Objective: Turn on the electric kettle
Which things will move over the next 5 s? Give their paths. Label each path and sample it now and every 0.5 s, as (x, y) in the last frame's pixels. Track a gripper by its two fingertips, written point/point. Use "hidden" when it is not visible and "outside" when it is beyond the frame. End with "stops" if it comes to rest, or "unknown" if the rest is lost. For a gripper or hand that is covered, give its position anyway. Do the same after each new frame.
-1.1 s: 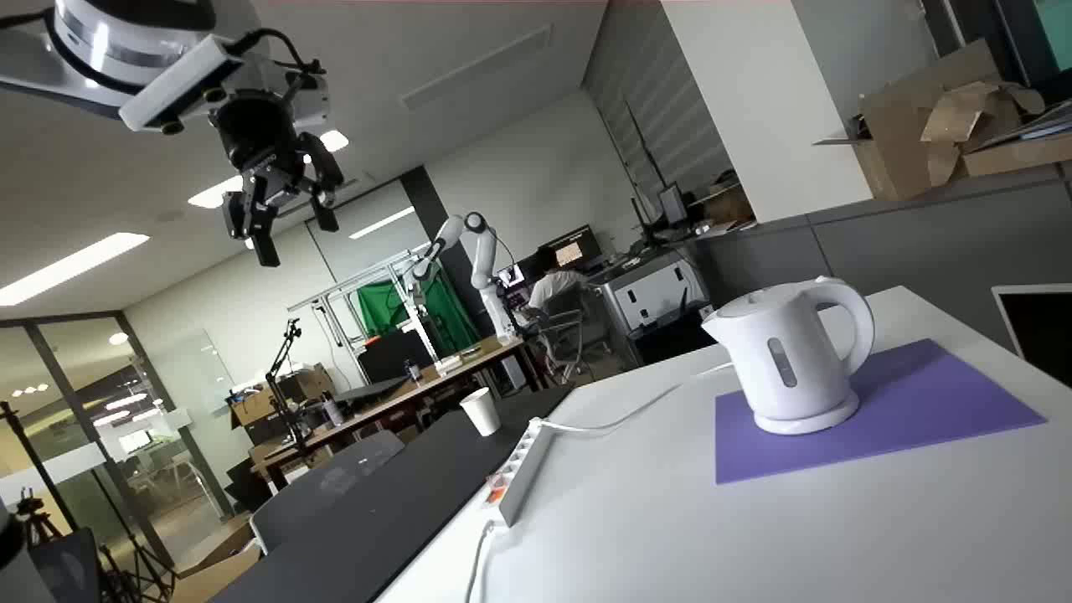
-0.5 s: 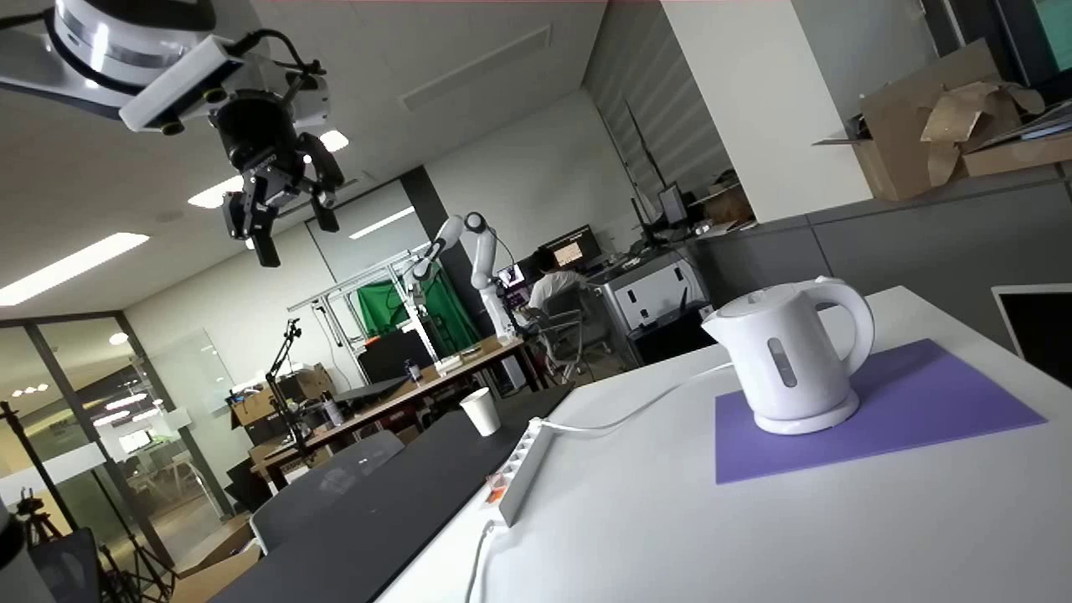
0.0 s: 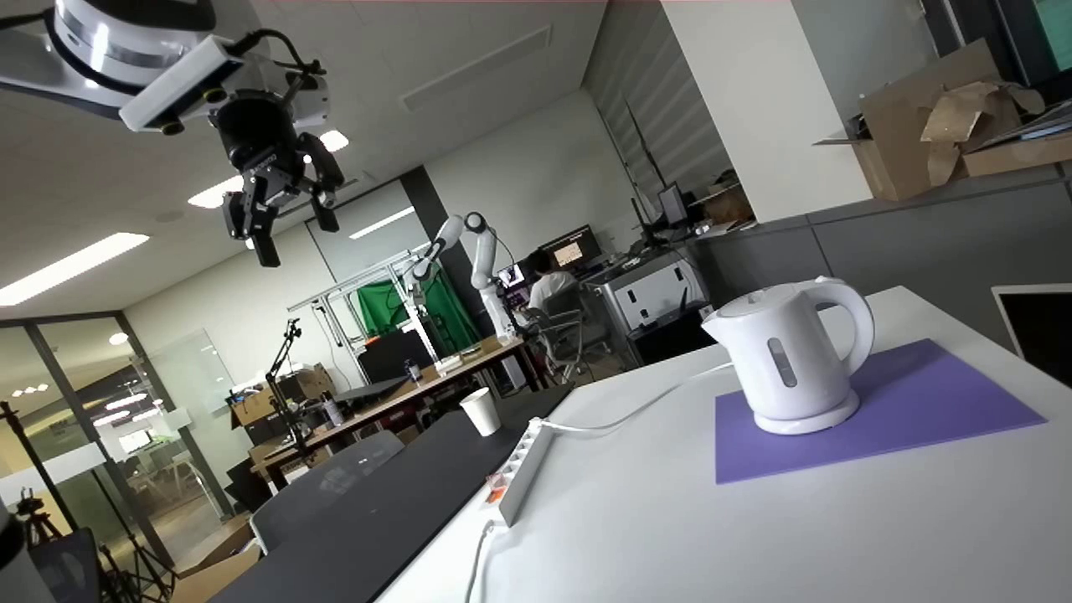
gripper: (332, 230)/(276, 263) (332, 230)/(276, 263) (348, 229)/(294, 263) (439, 205)/(392, 245) (576, 146)/(523, 199) (716, 56)/(645, 128) (743, 36)/(667, 111) (742, 41)/(666, 114) (742, 41)/(666, 114) (778, 57)/(705, 117) (826, 133)/(780, 159)

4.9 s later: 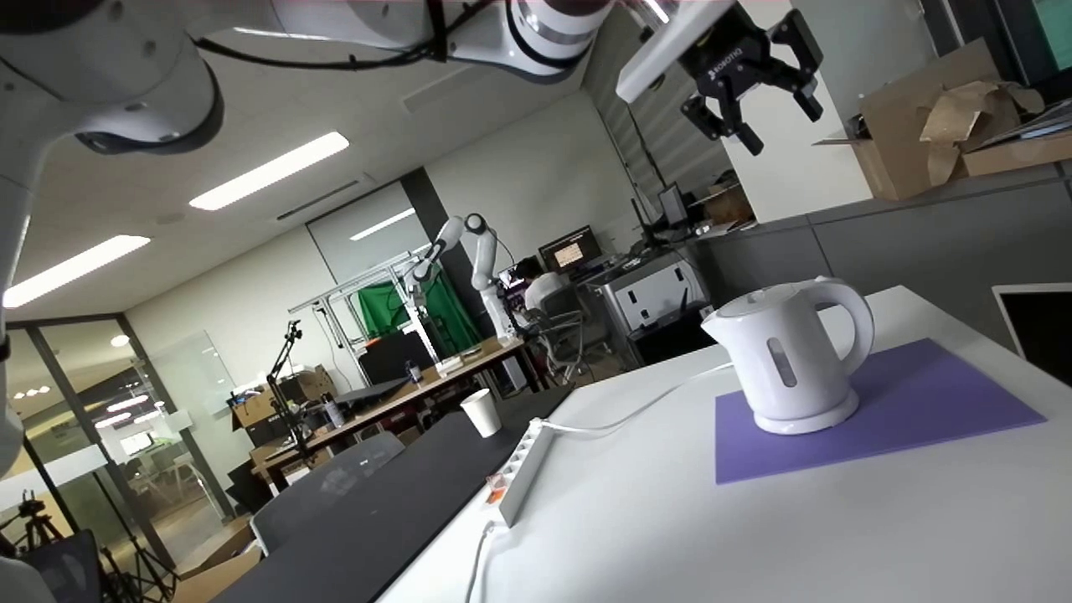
gripper: (817, 112)/(761, 147) (832, 175)/(814, 182) (830, 223)/(830, 223) (847, 243)/(846, 243) (844, 262)/(843, 262) (836, 271)/(836, 271) (830, 266)/(829, 266) (833, 266)/(833, 266) (832, 271)/(831, 271) (828, 273)/(828, 273) (823, 273)/(822, 273)

